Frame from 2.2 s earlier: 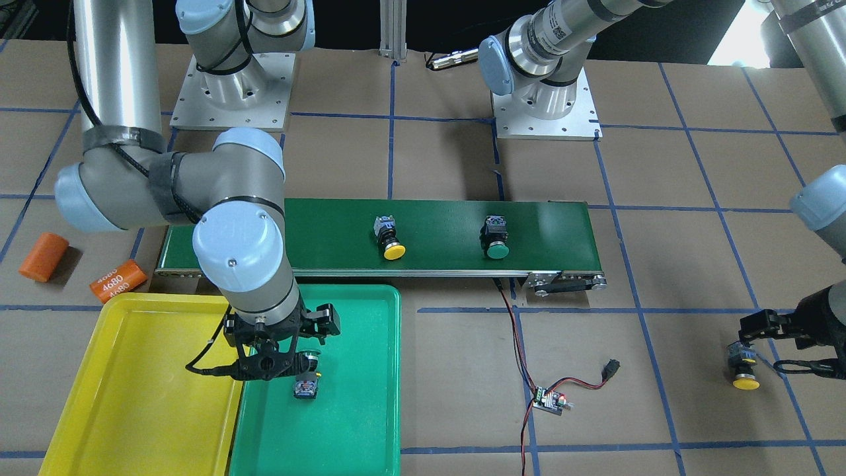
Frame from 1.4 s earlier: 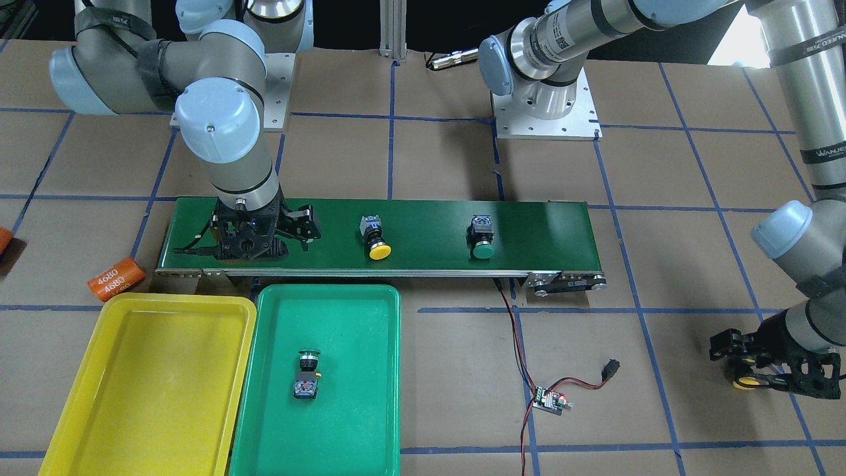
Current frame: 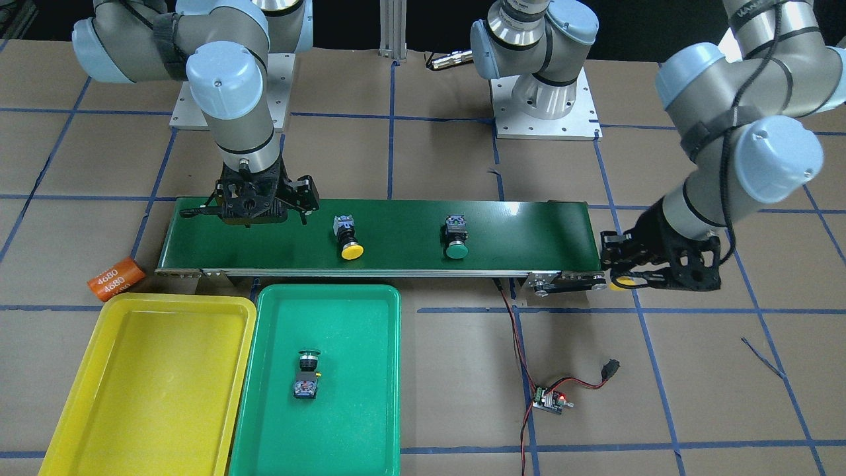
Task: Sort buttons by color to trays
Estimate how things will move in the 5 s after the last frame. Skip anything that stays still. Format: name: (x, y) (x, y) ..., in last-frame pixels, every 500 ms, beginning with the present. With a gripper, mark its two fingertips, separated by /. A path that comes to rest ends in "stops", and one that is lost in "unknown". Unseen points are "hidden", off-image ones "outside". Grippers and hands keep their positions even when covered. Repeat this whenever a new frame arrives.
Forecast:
yellow push button: (348, 238) (337, 238) (327, 237) (318, 237) (309, 237) (299, 238) (272, 266) (235, 307) (199, 348) (183, 384) (176, 403)
green push button: (456, 237) (445, 237) (436, 237) (426, 237) (416, 237) (406, 237) (397, 237) (387, 237) (378, 237) (368, 237) (358, 237)
yellow push button: (623, 264) (568, 235) (543, 235) (524, 238) (515, 238) (505, 238) (496, 238) (487, 238) (477, 238) (467, 238) (457, 238)
robot's left gripper: (625, 270)/(607, 269) (569, 231)/(553, 231) (545, 232)/(519, 231) (568, 229)/(521, 227) (589, 213)/(537, 210) (610, 192)/(552, 189) (625, 188)/(565, 187) (622, 179)/(561, 176) (620, 172)/(559, 169) stops
robot's right gripper: (302, 219)/(251, 222) (305, 221)/(254, 223) (306, 220)/(256, 223) (306, 221)/(256, 223) (311, 223)/(261, 226) (314, 232)/(266, 236) (301, 245)/(277, 247) (278, 272)/(259, 274) (208, 350)/(187, 354) (207, 359)/(164, 367) (233, 304)/(173, 314)

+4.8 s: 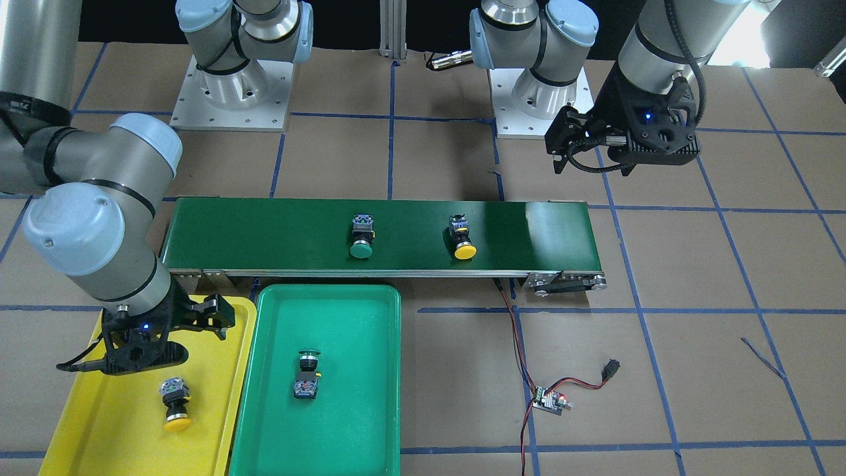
green push button: (362, 237) (353, 237) (343, 237) (334, 237) (324, 237) (315, 237) (306, 237) (296, 237) (287, 237) (279, 237) (270, 238)
yellow push button: (461, 238) (452, 238) (443, 238) (434, 238) (425, 237) (416, 237) (407, 237) (398, 237) (389, 237) (380, 237) (371, 237)
robot's right gripper: (219, 336)/(161, 347) (258, 267)/(200, 275) (276, 241)/(223, 247) (282, 239)/(231, 245) (284, 235)/(233, 241) (285, 228)/(235, 232) (285, 228)/(236, 231) (286, 227)/(236, 231) (286, 227)/(237, 231) (288, 227)/(239, 231) (290, 229)/(244, 233)

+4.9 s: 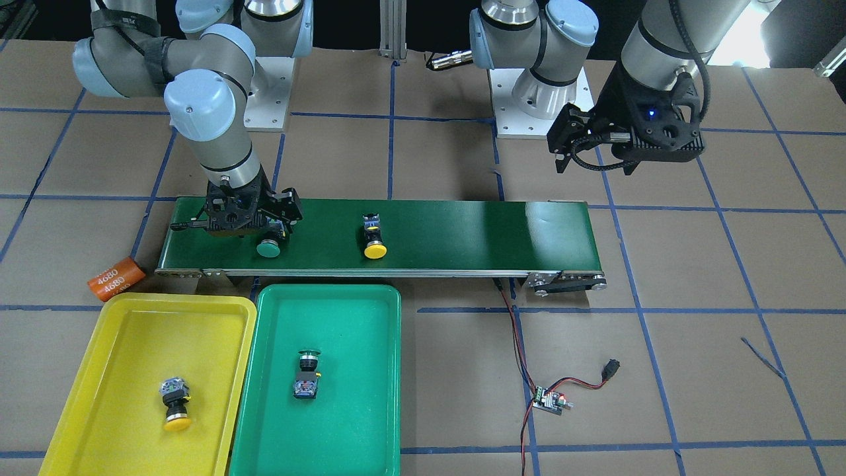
green push button: (272, 237) (261, 246) (260, 274) (278, 329) (281, 338) (284, 348) (287, 357) stops
yellow push button: (373, 237) (365, 237) (357, 237) (347, 237) (338, 236) (329, 236) (320, 235) (311, 235) (301, 235) (291, 236) (281, 236)
robot's right gripper: (290, 228)/(243, 232) (276, 235)/(255, 237) (272, 269)/(250, 271) (293, 333)/(270, 337) (305, 325)/(251, 334) (292, 275)/(234, 283) (293, 228)/(239, 234) (296, 211)/(245, 217) (299, 210)/(248, 216) (303, 214)/(255, 220) (297, 225)/(265, 229)

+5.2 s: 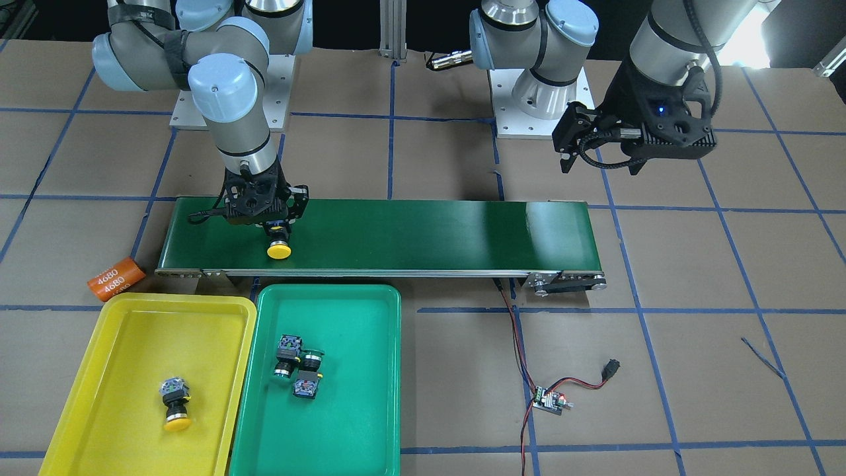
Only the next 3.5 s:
yellow push button: (278, 237) (235, 278) (207, 311) (209, 328) (211, 345) (213, 358) stops
robot's right gripper: (290, 228)/(269, 231) (259, 251)/(241, 252) (214, 316)/(193, 318) (222, 330)/(176, 333) (224, 262)/(158, 267) (229, 197)/(156, 201) (246, 177)/(178, 177) (254, 156)/(190, 156)

